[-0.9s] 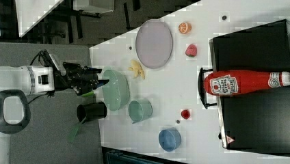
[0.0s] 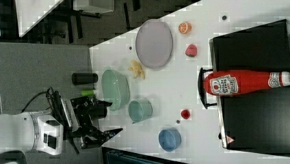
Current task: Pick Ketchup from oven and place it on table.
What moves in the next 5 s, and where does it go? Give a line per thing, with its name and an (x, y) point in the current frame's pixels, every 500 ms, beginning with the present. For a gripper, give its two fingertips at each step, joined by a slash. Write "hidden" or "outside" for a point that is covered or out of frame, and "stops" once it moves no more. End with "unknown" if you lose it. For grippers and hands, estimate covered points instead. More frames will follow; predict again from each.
red ketchup bottle: (245, 82) (245, 82) (245, 82) (239, 81) (228, 79) (215, 77) (121, 65) (122, 72) (153, 85) (179, 96) (179, 96)
black two-finger gripper: (112, 104)/(123, 129) (154, 88)/(163, 116) (196, 73)/(202, 102) (211, 67)/(215, 95) (206, 67)/(209, 92) (199, 66)/(201, 89) (111, 62)/(118, 78) (112, 69)/(121, 83) (143, 80)/(151, 94) (163, 88)/(171, 102) (140, 84)/(148, 100)

